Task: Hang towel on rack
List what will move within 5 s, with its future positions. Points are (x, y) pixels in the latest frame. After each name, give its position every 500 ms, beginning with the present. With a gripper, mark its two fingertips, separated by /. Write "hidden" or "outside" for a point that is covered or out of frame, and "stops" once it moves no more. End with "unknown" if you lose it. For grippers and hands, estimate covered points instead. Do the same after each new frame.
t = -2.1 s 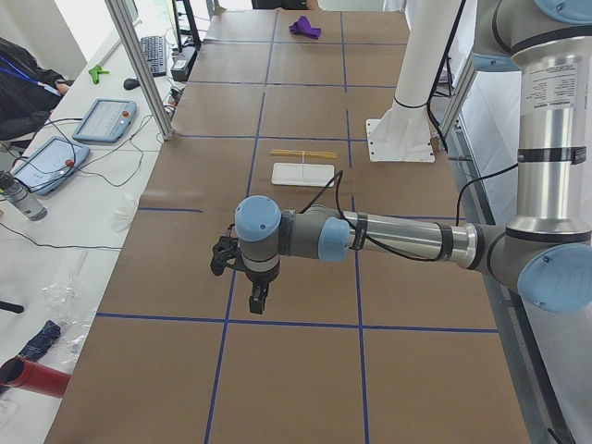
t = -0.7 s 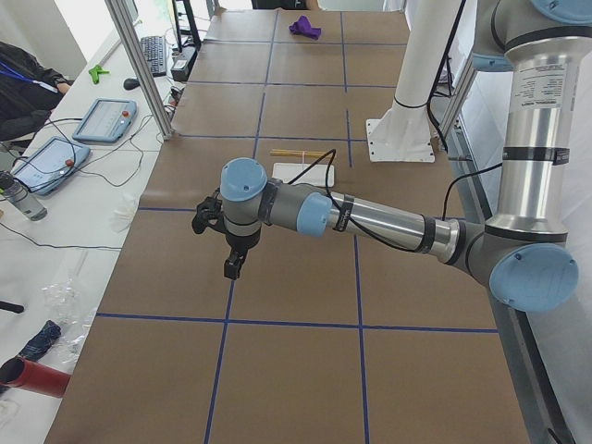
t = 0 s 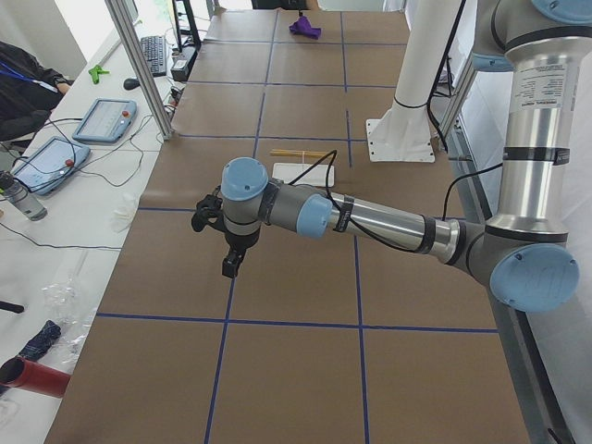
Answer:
purple towel: (304, 29) (304, 29) (303, 28) (300, 28) (296, 27) (284, 27) (275, 43) (278, 56) (283, 68) (285, 86) (287, 94)
robot's left gripper: (234, 274)/(248, 245) (234, 273)/(248, 244) (232, 271)/(247, 243) (231, 270)/(246, 242) (226, 264)/(243, 237) (212, 246)/(231, 220) (213, 200)/(226, 175) (238, 146)/(238, 120) (264, 113)/(254, 92) (274, 99)/(259, 81) (283, 97)/(267, 82)
robot's right gripper: (303, 19)/(294, 13) (306, 22)/(299, 17) (305, 23)/(300, 20) (299, 21)/(299, 21) (290, 11)/(290, 11) outside (274, 11)/(273, 11) (275, 27)/(275, 27) (281, 43)/(280, 43) (283, 54)/(283, 54) (281, 55)/(281, 55)

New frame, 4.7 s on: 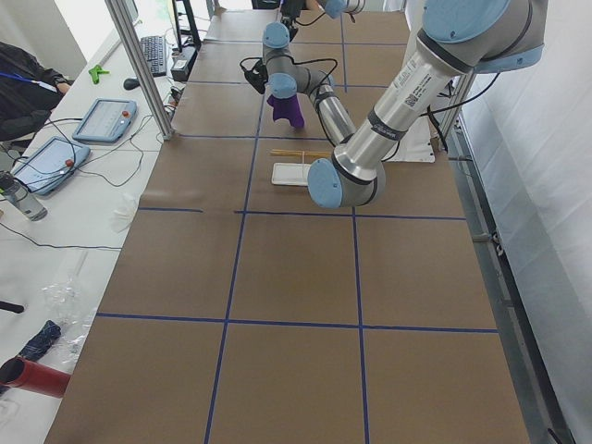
purple towel: (286, 94) (287, 94) (289, 93) (290, 92) (290, 92) (290, 93) (290, 93) (288, 100) (284, 117) (283, 132) (282, 147)
robot's left gripper: (278, 98)/(263, 82) (284, 95)/(268, 80) (284, 92)/(269, 77) (280, 87)/(274, 81) (279, 86)/(275, 80) (281, 87)/(276, 81) (281, 87)/(277, 83) (279, 86)/(278, 85) (279, 90)/(279, 89) (282, 110)/(281, 110) (283, 146)/(283, 146)

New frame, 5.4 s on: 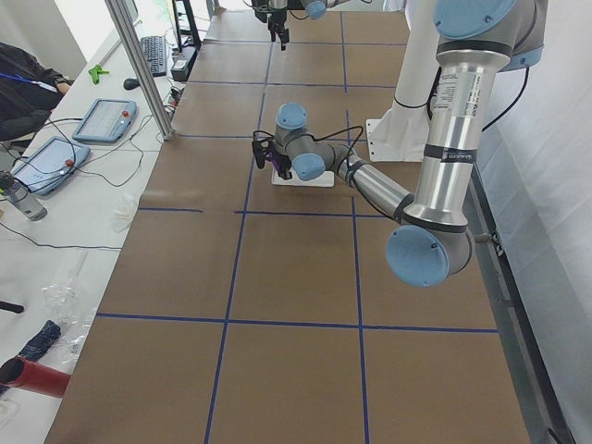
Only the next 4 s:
robot's left gripper: (281, 174)/(281, 173) (280, 183)/(279, 175) (278, 199)/(276, 177) (258, 246)/(268, 223) (249, 301)/(265, 275) (263, 326)/(276, 295) (270, 328)/(280, 297) (270, 331)/(280, 298) (270, 322)/(280, 289)
robot's right gripper: (284, 53)/(275, 45) (285, 51)/(276, 43) (285, 46)/(276, 37) (288, 26)/(282, 18) (296, 11)/(292, 4) stops

